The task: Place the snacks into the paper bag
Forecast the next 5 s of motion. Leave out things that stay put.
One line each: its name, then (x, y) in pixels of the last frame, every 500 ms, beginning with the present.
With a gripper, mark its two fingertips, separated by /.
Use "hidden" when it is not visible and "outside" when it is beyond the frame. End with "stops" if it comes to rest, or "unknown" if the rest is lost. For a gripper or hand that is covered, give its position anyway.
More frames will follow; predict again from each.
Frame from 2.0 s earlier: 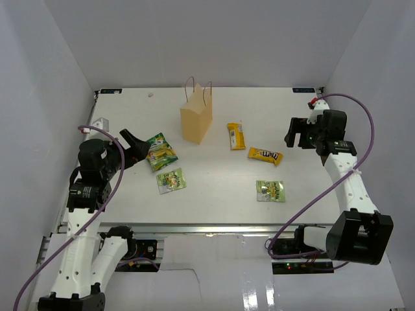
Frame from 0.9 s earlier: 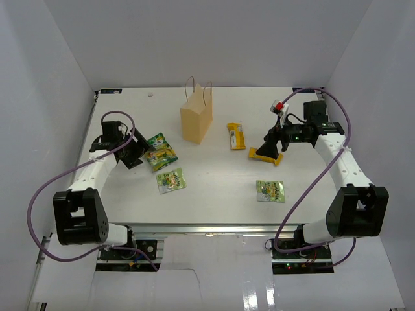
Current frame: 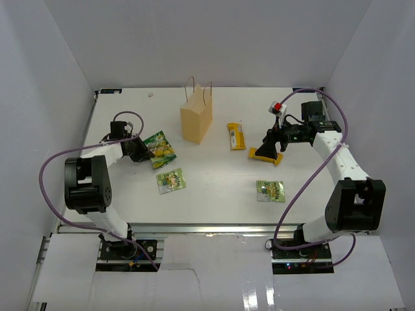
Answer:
large green and yellow candy bag: (159, 150) (151, 128) (173, 72) (187, 73) (196, 74) (196, 77) (198, 82) hidden hidden hidden hidden
robot's left gripper: (152, 157)/(153, 155) (146, 134)/(146, 134) (165, 87)/(165, 87) (179, 80)/(179, 80) (189, 80)/(189, 80) (189, 83)/(189, 83) (193, 87)/(193, 87) (189, 93)/(201, 96) (167, 85)/(191, 89) (159, 156)/(179, 154) (158, 162)/(176, 157)
robot's right gripper: (255, 153)/(263, 141) (256, 154)/(264, 142) (256, 154)/(263, 142) (257, 155)/(264, 142) (257, 155)/(265, 142) (257, 155)/(265, 142) (257, 157)/(264, 144) (256, 158)/(264, 145) (243, 156)/(256, 146) (232, 133)/(248, 129) (233, 135)/(247, 132)

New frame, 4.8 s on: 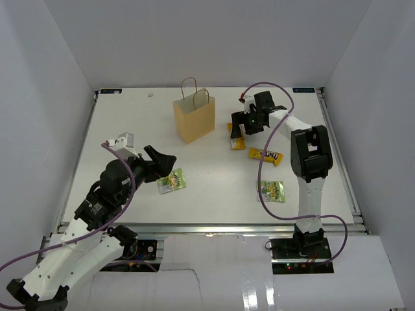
yellow snack bar with white label: (236, 136) (236, 136) (239, 137) (236, 124) (211, 87) (191, 71) (193, 83) (192, 96) (191, 102) stops
robot's left gripper: (157, 161)/(175, 156) (159, 163)/(177, 158) (160, 164)/(177, 158) (160, 166)/(177, 160) (159, 171)/(176, 165) (157, 174)/(174, 168) (158, 176)/(175, 169) (158, 177)/(175, 170) (161, 186)/(180, 180) (158, 183)/(177, 179) (163, 182)/(176, 179)
robot's right gripper: (232, 137)/(247, 133) (232, 135)/(244, 132) (236, 135)/(240, 134) (241, 133)/(242, 133) (210, 73)/(210, 72) (190, 67)/(191, 66) (194, 83)/(195, 82) (194, 84)/(198, 78) (222, 94)/(234, 75) (244, 170)/(252, 156) (245, 168)/(254, 154)

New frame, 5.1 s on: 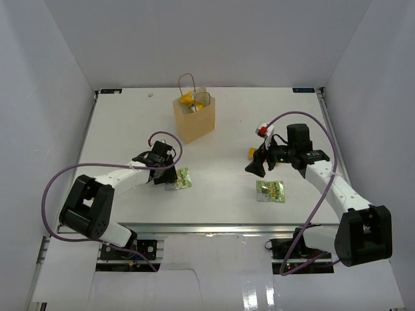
small light green snack packet: (177, 179) (180, 169) (176, 135) (183, 116) (190, 97) (193, 103) stops
yellow M&M's packet: (265, 155) (265, 155) (265, 155) (265, 155) (265, 155) (265, 155) (265, 155) (265, 155) (256, 143) (220, 91) (196, 68)
robot's left gripper: (166, 181)/(175, 179) (175, 182)/(177, 181) (167, 134)/(169, 133) (167, 84)/(169, 85) (178, 89)/(180, 90) (174, 91)/(192, 95) (152, 114)/(175, 117) (156, 158)/(174, 154) (159, 161)/(177, 156) (159, 162)/(177, 158) (162, 166)/(179, 162)
robot's right gripper: (245, 168)/(254, 154) (245, 166)/(254, 152) (245, 164)/(254, 150) (247, 162)/(256, 149) (251, 159)/(260, 146) (254, 157)/(265, 145) (267, 162)/(271, 144) (269, 161)/(269, 152) (264, 155)/(264, 151) (219, 78)/(220, 73) (198, 74)/(200, 70)

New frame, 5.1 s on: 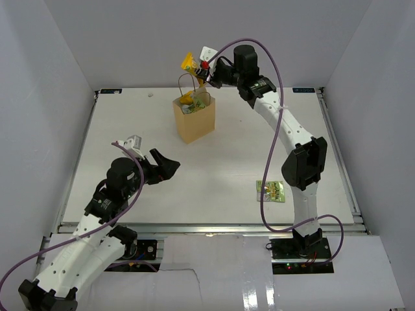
yellow M&M's packet: (195, 69) (193, 85) (194, 99) stops
small light green snack packet: (270, 191) (270, 191) (270, 191) (270, 191) (270, 191) (270, 192) (268, 194) (256, 181) (233, 168) (219, 162) (216, 162)
robot's left gripper: (162, 166)/(179, 163) (164, 168)/(180, 164) (165, 168)/(181, 165) (167, 171)/(183, 168) (172, 172)/(187, 169) (171, 172)/(186, 169) (177, 172)/(190, 168) (185, 176)/(196, 172) (202, 170)/(212, 166) (211, 169)/(218, 166) (215, 167)/(215, 167)
robot's right gripper: (198, 75)/(199, 71) (197, 91)/(199, 85) (196, 91)/(200, 80) (246, 104)/(254, 90) (267, 199)/(268, 184) (266, 191)/(267, 177) (263, 194)/(264, 187) (259, 191)/(259, 188) (229, 163)/(229, 162) (217, 156)/(217, 155) (214, 158)/(214, 157)

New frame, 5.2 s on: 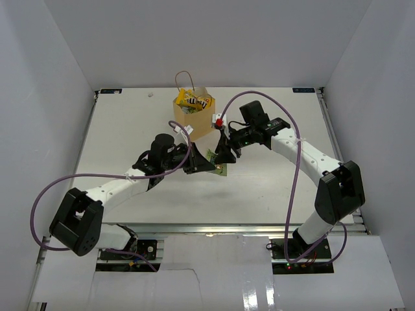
small light green snack packet: (216, 163) (196, 118) (184, 93) (189, 91) (192, 95) (194, 100) (196, 102) (196, 106) stops
robot's left gripper: (214, 167)/(215, 167) (193, 124)/(194, 124) (176, 90)/(177, 91) (186, 91)/(187, 91) (184, 98)/(185, 99) (188, 102)/(189, 103) (188, 107)/(189, 108) (181, 103)/(195, 112) (160, 99)/(181, 106) (152, 143)/(170, 146) (153, 148)/(172, 150)
robot's right gripper: (214, 162)/(215, 153) (231, 131)/(234, 117) (239, 147)/(242, 134) (241, 154)/(245, 141) (241, 156)/(245, 144) (241, 156)/(245, 144) (241, 156)/(245, 144) (241, 156)/(245, 144) (244, 155)/(251, 140) (259, 133)/(275, 123) (270, 126)/(290, 119)

